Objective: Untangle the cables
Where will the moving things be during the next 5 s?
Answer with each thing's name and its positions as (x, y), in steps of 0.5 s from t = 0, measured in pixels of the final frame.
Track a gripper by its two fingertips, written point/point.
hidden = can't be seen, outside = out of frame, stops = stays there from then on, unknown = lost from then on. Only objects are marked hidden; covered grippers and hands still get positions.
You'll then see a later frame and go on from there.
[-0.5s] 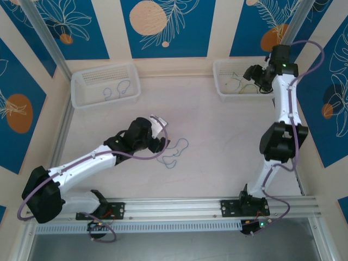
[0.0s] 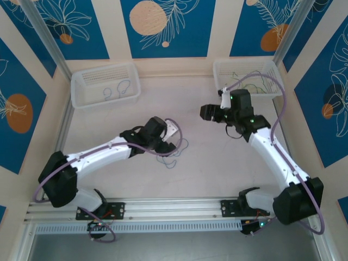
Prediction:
light blue cable: (173, 153) (173, 153) (173, 153) (172, 153) (165, 142) (147, 117) (125, 96) (111, 76) (107, 85) (106, 91) (104, 94)
robot's left gripper: (162, 137)/(172, 147) (169, 149)/(177, 160) (172, 155)/(175, 158) (176, 148)/(176, 148) (171, 130)/(171, 130) (158, 91)/(159, 92) (130, 60)/(130, 60) (108, 35)/(108, 35) (108, 50)/(110, 50) (110, 68)/(117, 70) (103, 69)/(119, 70)
robot's right gripper: (203, 110)/(215, 110) (203, 118)/(215, 121) (205, 116)/(217, 119) (206, 116)/(217, 119) (206, 116)/(217, 119) (207, 118)/(219, 121) (208, 118)/(219, 121) (209, 119)/(220, 122) (210, 121)/(222, 124) stops

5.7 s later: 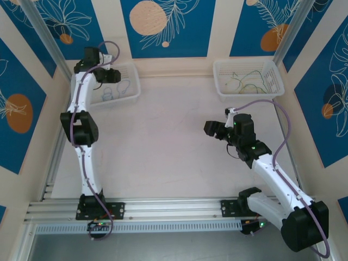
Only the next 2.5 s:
robot's left gripper: (113, 79)/(120, 79) (113, 80)/(122, 80) (105, 123)/(125, 125) (97, 133)/(117, 133) (99, 130)/(118, 130) (105, 123)/(123, 124)
robot's right gripper: (207, 124)/(219, 125) (207, 123)/(219, 125) (216, 119)/(235, 120) (231, 123)/(250, 127) (219, 125)/(236, 124) (218, 120)/(235, 119)

